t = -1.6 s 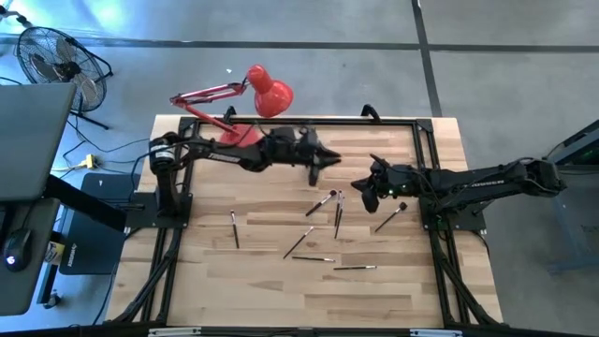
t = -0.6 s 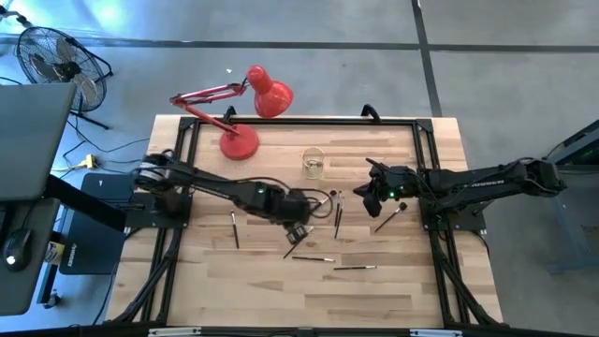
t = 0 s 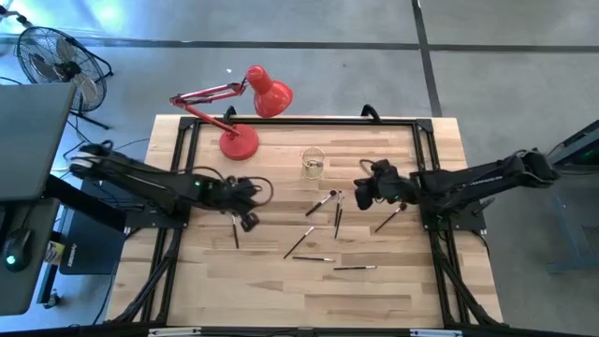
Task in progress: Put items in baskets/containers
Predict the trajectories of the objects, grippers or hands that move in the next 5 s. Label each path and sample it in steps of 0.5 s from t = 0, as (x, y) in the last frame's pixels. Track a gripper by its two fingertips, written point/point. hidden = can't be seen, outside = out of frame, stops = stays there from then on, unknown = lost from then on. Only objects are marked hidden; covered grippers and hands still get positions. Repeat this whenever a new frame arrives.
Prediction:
large black makeup brush: (391, 217) hidden hidden hidden hidden hidden (368, 220) (362, 219) stops
robot's left gripper: (257, 204)/(257, 204) (251, 191)/(251, 191) stops
robot's right gripper: (354, 182)/(354, 182) (380, 205)/(380, 205) (390, 219)/(394, 219) (387, 219)/(393, 220) (385, 215)/(390, 216) (383, 216)/(388, 217) (381, 218)/(381, 218) (364, 216)/(364, 216) (361, 212)/(361, 212) (356, 206)/(360, 205) (354, 212)/(358, 210)

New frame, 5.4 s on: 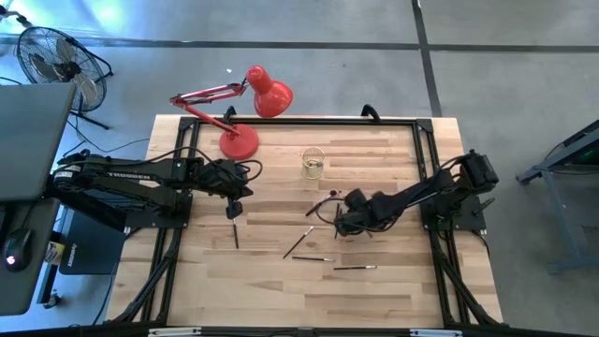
thin black makeup brush: (235, 229) (235, 229) (235, 229) (235, 229) (235, 229) (235, 229) (235, 229) (234, 230) (239, 231) (260, 235) (282, 240)
robot's left gripper: (253, 193)/(253, 193) (253, 193)/(253, 193) (253, 193)/(253, 193) (257, 191)/(257, 191) (268, 197)/(268, 197) (245, 206)/(245, 206) (229, 220)/(232, 221) (230, 225)/(235, 226) (236, 227)/(239, 229) (273, 232)/(274, 233) (292, 235)/(292, 235)
robot's right gripper: (354, 211)/(354, 211) (350, 211)/(350, 211) (350, 210)/(350, 210) (362, 208)/(362, 208) (373, 214)/(373, 214) (369, 222)/(369, 222) (366, 224)/(366, 224) (366, 225)/(366, 225) (364, 226)/(364, 226) (338, 220)/(338, 220) (320, 230)/(321, 224)

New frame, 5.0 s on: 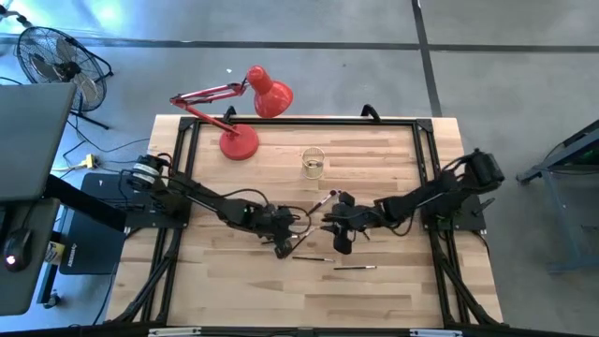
thin black makeup brush: (282, 240) (282, 240) (282, 240) (283, 239) (280, 234) (278, 226) (275, 217) (275, 217) (276, 217) (286, 218) (297, 210)
robot's left gripper: (292, 235)/(292, 235) (284, 232)/(284, 232) (259, 229)/(259, 229) (251, 231)/(251, 231) (254, 227)/(254, 227) (255, 220)/(256, 225) (257, 225)/(258, 232) (264, 228)/(265, 235) (266, 231)/(266, 231) (268, 232)/(268, 233) (281, 231)/(281, 232)
robot's right gripper: (320, 230)/(321, 224) (309, 233)/(309, 226) (301, 237)/(301, 230) (298, 235)/(299, 229) (300, 229)/(300, 229) (291, 226)/(291, 226) (286, 224)/(286, 224) (287, 223)/(287, 223) (286, 224)/(286, 224) (308, 222)/(309, 218) (338, 215)/(338, 214)

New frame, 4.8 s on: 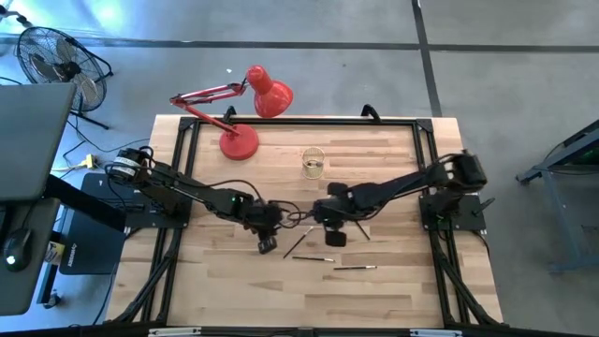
thin black makeup brush: (294, 218) (301, 199) (308, 177) (313, 158) (317, 150) (322, 146) (323, 144) (332, 151) (341, 156) (344, 160) (343, 164)
robot's left gripper: (277, 233)/(277, 234) (303, 217)/(304, 218) (313, 179)/(313, 179) (319, 151)/(319, 151) (324, 146)/(325, 147) (324, 147)/(325, 148) (327, 146)/(327, 147) (333, 153)/(333, 154) (348, 157)/(348, 157) (348, 161)/(348, 161) (353, 175)/(354, 180)
robot's right gripper: (326, 219)/(327, 216) (352, 211)/(352, 210) (360, 216)/(360, 216) (359, 213)/(359, 213) (358, 200)/(358, 200) (358, 196)/(358, 196) (358, 193)/(358, 193) (357, 162)/(358, 159) (343, 158)/(345, 153) (345, 154)/(346, 150) (343, 160)/(343, 160)

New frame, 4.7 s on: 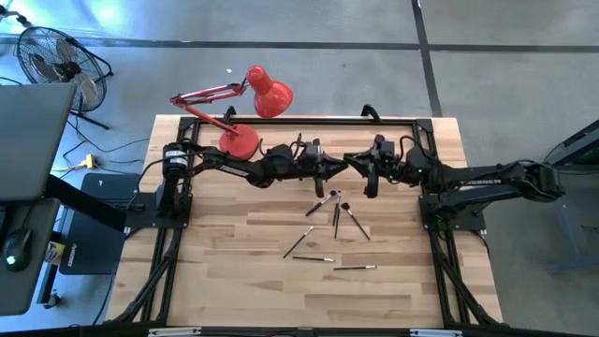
thin black makeup brush: (344, 161) (342, 166) (341, 171) (339, 170) (337, 164) (333, 159) (322, 155) (310, 151) (312, 154) (316, 157) (317, 157)
robot's left gripper: (348, 164)/(349, 166) (354, 178)/(353, 184) (349, 180)/(349, 186) (349, 180)/(349, 181) (345, 172)/(345, 173) (340, 161)/(340, 163) (324, 166)/(325, 167) (310, 146)/(311, 147) (319, 145)/(320, 146) (318, 145)/(321, 149) (328, 141)/(332, 146)
robot's right gripper: (344, 156)/(345, 155) (343, 166)/(343, 165) (343, 171)/(343, 171) (344, 173)/(344, 172) (346, 168)/(349, 161) (363, 161)/(369, 152) (364, 163)/(370, 153) (364, 164)/(370, 154) (363, 164)/(370, 154) (363, 164)/(370, 154) (364, 171)/(371, 162)

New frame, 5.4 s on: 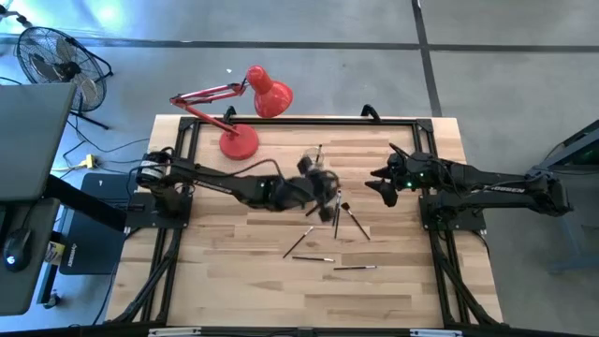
thin black makeup brush: (356, 268) (356, 268) (356, 268) (356, 268) (356, 268) (356, 268) (356, 268) (356, 268) (354, 271) (343, 267) (331, 260)
robot's left gripper: (339, 177)/(342, 183) (321, 208)/(323, 214) (310, 240)/(310, 243) (327, 245)/(327, 248) (343, 247)/(344, 250) (347, 252)/(348, 255) (351, 261)/(351, 264) (351, 254)/(352, 256) (348, 253)/(348, 256) (315, 254)/(316, 257) (289, 256)/(289, 258)
robot's right gripper: (365, 183)/(370, 174) (369, 202)/(370, 201) (367, 242)/(367, 242) (391, 263)/(391, 263) (394, 263)/(394, 263) (382, 269)/(382, 269) (382, 270)/(382, 267) (379, 271)/(378, 262) (372, 269)/(372, 268) (362, 265)/(362, 265) (347, 258)/(347, 258)

